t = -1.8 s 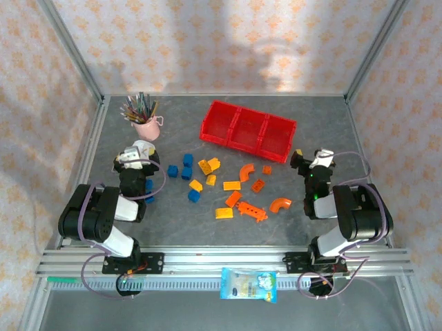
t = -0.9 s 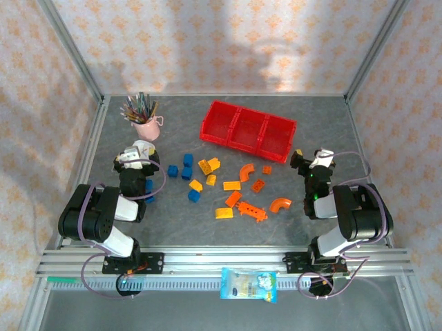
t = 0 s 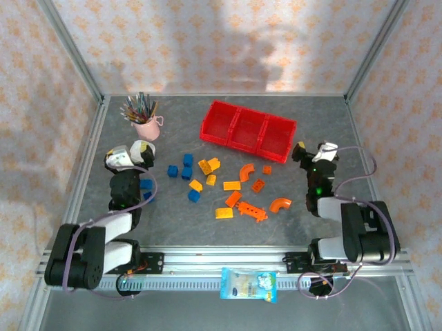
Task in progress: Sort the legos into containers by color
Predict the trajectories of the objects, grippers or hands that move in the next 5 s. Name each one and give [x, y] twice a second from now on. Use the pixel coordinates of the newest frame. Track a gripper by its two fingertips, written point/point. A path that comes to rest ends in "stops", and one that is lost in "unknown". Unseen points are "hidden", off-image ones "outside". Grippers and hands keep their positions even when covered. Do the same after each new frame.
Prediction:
orange curved lego: [246, 172] [246, 172] [246, 172] [246, 172] [246, 172] [246, 172] [243, 170] [231, 152] [220, 134] hidden [224, 126]
robot's left gripper: [116, 149]/[142, 143] [120, 150]/[140, 139] [148, 158]/[166, 149] [173, 165]/[193, 159] [173, 164]/[193, 156] [172, 164]/[193, 157] [172, 165]/[193, 157] [169, 162]/[190, 154] [157, 153]/[177, 142] [161, 148]/[181, 138] [163, 147]/[183, 137]
robot's right gripper: [303, 144]/[326, 150] [312, 136]/[329, 151] [283, 143]/[304, 155] [246, 162]/[267, 168] [240, 166]/[258, 172] [238, 166]/[253, 170] [240, 165]/[250, 168] [238, 163]/[246, 165] [214, 123]/[222, 124] [214, 112]/[224, 114] [215, 112]/[229, 113]

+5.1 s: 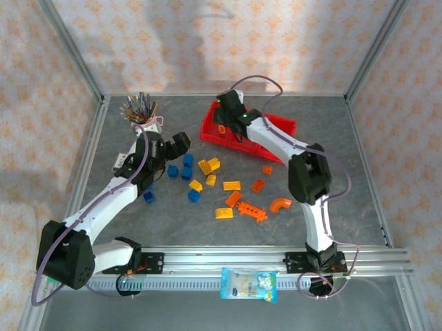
orange rectangular lego: [258, 185] [258, 185] [258, 185] hidden hidden hidden hidden hidden [218, 121] stops
robot's left gripper: [164, 146]/[184, 137] [178, 160]/[198, 153] [183, 166]/[202, 158] [183, 166]/[202, 158] [182, 166]/[201, 158] [174, 159]/[194, 149] [164, 153]/[184, 143] [167, 149]/[187, 139] [170, 150]/[189, 140] [183, 161]/[202, 153] [184, 164]/[202, 155]
robot's right gripper: [219, 115]/[234, 116] [246, 151]/[265, 154] [249, 177]/[267, 183] [250, 180]/[263, 185] [252, 178]/[258, 180] [233, 147]/[239, 148] [218, 120]/[224, 122] [218, 111]/[230, 112] [229, 124]/[245, 125] [247, 157]/[265, 159] [255, 171]/[272, 174]

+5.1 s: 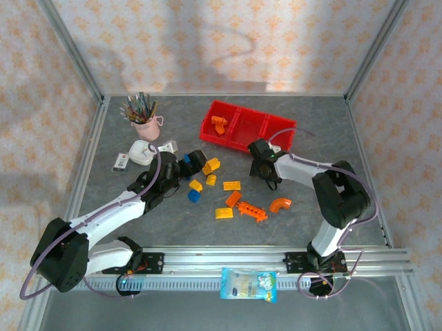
robot's left gripper: [184, 164]/[202, 155] [186, 163]/[204, 154] [184, 161]/[202, 152] [169, 151]/[187, 139] [170, 148]/[188, 137] [169, 147]/[187, 136] [169, 144]/[186, 134] [184, 161]/[202, 154] [192, 170]/[209, 163] stops
robot's right gripper: [258, 171]/[274, 174] [261, 170]/[270, 171] [260, 167]/[266, 168] [232, 134]/[238, 135] [232, 111]/[238, 112] [222, 106]/[234, 107] [232, 110]/[247, 113] [259, 153]/[277, 159] [269, 191]/[289, 201] [267, 201]/[282, 211] [272, 206]/[281, 211]

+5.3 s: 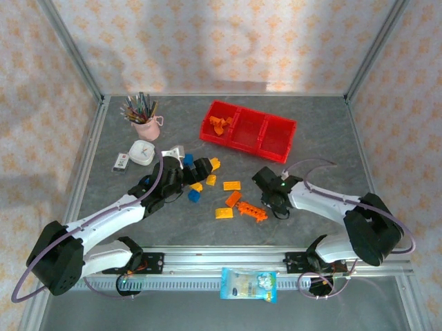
orange flat rectangular lego: [233, 199] [233, 199] [233, 199] [233, 199] [233, 199] [233, 199] [233, 199] [232, 199] [225, 199] [226, 198] [221, 179]
robot's left gripper: [191, 170]/[209, 163] [182, 160]/[200, 152] [171, 154]/[190, 143] [173, 152]/[192, 141] [171, 154]/[189, 143] [176, 171]/[193, 161] [174, 171]/[192, 161] [172, 171]/[190, 160] [166, 173]/[184, 162] [164, 173]/[181, 162] [162, 170]/[180, 158]
robot's right gripper: [270, 200]/[276, 204] [243, 152]/[250, 154] [223, 122]/[230, 122] [217, 113]/[231, 114] [228, 135]/[246, 135] [233, 178]/[252, 177] [230, 191]/[249, 191] [226, 196]/[242, 197] [219, 194]/[233, 195] [223, 194]/[232, 194] [218, 173]/[225, 173]

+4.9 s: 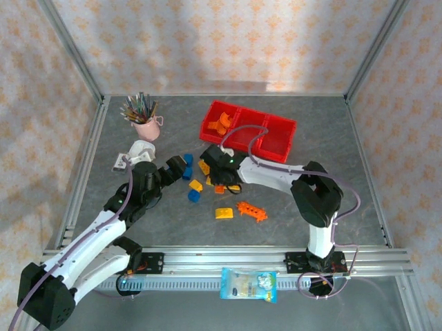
orange flat rectangular lego: [220, 186] [222, 143] [216, 128] [212, 130] stops
long orange lego chassis: [252, 211] [252, 211] [252, 211] [252, 211] [252, 211] [252, 212] [250, 215] [247, 216] [245, 211] [240, 182] [232, 137]
robot's left gripper: [163, 171]/[180, 160] [163, 161]/[182, 149] [167, 155]/[185, 144] [167, 154]/[185, 142] [179, 169]/[196, 159] [181, 174]/[197, 163] [180, 173]/[196, 162] [179, 173]/[195, 162] [180, 174]/[196, 163] [181, 164]/[198, 154] [167, 149]/[184, 138]
robot's right gripper: [217, 178]/[224, 178] [219, 123]/[226, 124] [217, 108]/[229, 109] [227, 121]/[243, 122] [243, 170]/[260, 170] [245, 201]/[263, 202] [236, 217]/[252, 215] [238, 215]/[250, 212] [242, 213]/[249, 212] [240, 183]/[246, 183] [231, 132]/[237, 132]

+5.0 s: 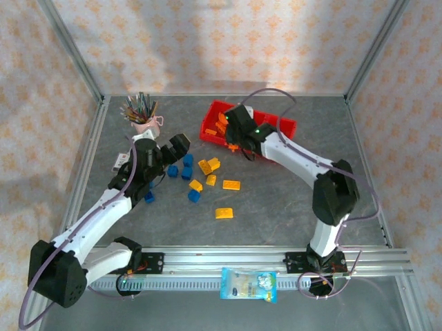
long orange lego chassis: [233, 139] [221, 124] [219, 123] stops
robot's left gripper: [168, 150]/[185, 138] [169, 145]/[187, 134] [170, 143]/[188, 132] [172, 152]/[189, 141] [182, 166]/[198, 156] [178, 170]/[194, 158] [176, 170]/[193, 158] [175, 170]/[192, 158] [175, 168]/[192, 156] [172, 156]/[189, 144] [172, 155]/[190, 143]
robot's right gripper: [232, 133]/[238, 134] [218, 110]/[224, 110] [216, 105]/[228, 106] [230, 130]/[246, 131] [238, 177]/[255, 175] [235, 195]/[254, 190] [229, 184]/[246, 180] [231, 179]/[240, 177] [230, 169]/[235, 168] [236, 127]/[242, 128] [238, 118]/[250, 120]

